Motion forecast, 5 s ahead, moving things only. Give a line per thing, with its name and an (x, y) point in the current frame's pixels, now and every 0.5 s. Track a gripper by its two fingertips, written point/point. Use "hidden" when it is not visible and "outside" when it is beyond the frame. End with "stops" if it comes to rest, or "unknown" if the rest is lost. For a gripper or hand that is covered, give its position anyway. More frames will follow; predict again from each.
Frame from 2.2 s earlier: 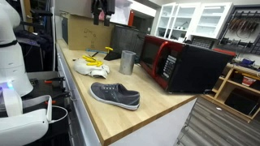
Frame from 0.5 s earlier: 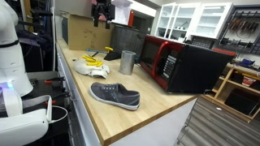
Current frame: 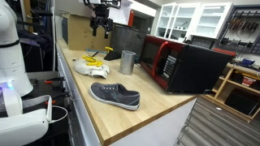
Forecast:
gripper: (106, 38)/(95, 36) (103, 49)/(92, 46) (102, 56)/(92, 53) (102, 62)/(91, 58) (102, 64)/(91, 59) (103, 67)/(92, 63) (105, 67)/(95, 63) (105, 66)/(95, 63) (101, 67)/(97, 65) (100, 69)/(98, 68) (104, 65)/(102, 65)

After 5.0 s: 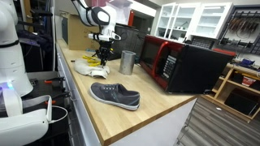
gripper: (104, 65)/(102, 65) (113, 56)/(111, 56) (119, 45)/(117, 46) (106, 52)/(104, 53) (96, 61)/(93, 61) (94, 64)/(92, 64) (89, 67)/(86, 66) (86, 67)/(81, 65) (87, 66)/(77, 61) (88, 66)/(79, 58) (84, 64)/(80, 60)

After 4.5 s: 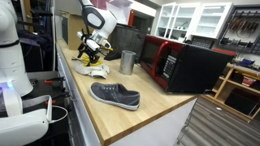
yellow T-handle hex key: (84, 60) (83, 60) (83, 60) (83, 55) (87, 49) (99, 45) (115, 40) (130, 34) (132, 40) (130, 44) (127, 47)
gripper: (88, 66)/(79, 58) (84, 64)/(80, 60) (83, 63)/(81, 61) (84, 59)/(83, 57) (89, 50)/(87, 49) (101, 46)/(99, 44) (117, 38)/(115, 38) (131, 31)/(129, 32) (133, 36)/(131, 37) (131, 39)/(129, 40) (127, 44)/(125, 44)

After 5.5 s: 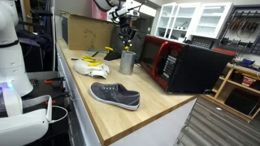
yellow T-handle hex key: (128, 49) (128, 53) (127, 54) stops
gripper: (129, 47)/(127, 47) (128, 51)/(127, 51) (128, 52)/(126, 52) (129, 51)/(127, 51) (130, 51)/(128, 51) (129, 51)/(128, 51) (129, 51)/(127, 51) (130, 52)/(126, 52) (133, 50)/(122, 51) (127, 54)/(117, 52) (129, 52)/(119, 49)

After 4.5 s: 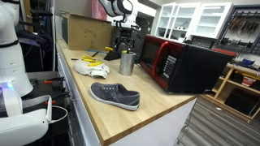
yellow T-handle hex key: (127, 55) (127, 55) (127, 55) (127, 55) (127, 55) (128, 52) (129, 46) (128, 39) (123, 37) (116, 35) (111, 34)
gripper: (127, 54)/(117, 51) (129, 52)/(120, 49) (130, 52)/(120, 48) (129, 54)/(121, 50) (128, 53)/(126, 52) (128, 53)/(126, 52) (131, 44)/(129, 44) (129, 36)/(127, 36) (123, 36)/(121, 35) (115, 33)/(113, 33) (112, 32)/(110, 32)

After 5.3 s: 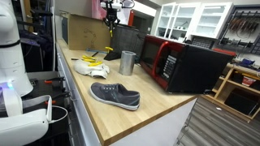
yellow T-handle hex key: (111, 34) (114, 35) (116, 36) (114, 39) (112, 41) (112, 44) (112, 46) (111, 46) (110, 47) stops
gripper: (112, 32)/(111, 32) (114, 33)/(113, 33) (117, 34)/(116, 34) (116, 36)/(115, 36) (111, 40)/(110, 40) (113, 43)/(112, 43) (113, 44)/(112, 44) (113, 44)/(112, 44) (112, 45)/(111, 45) (110, 46)/(109, 46) (110, 46)/(109, 46)

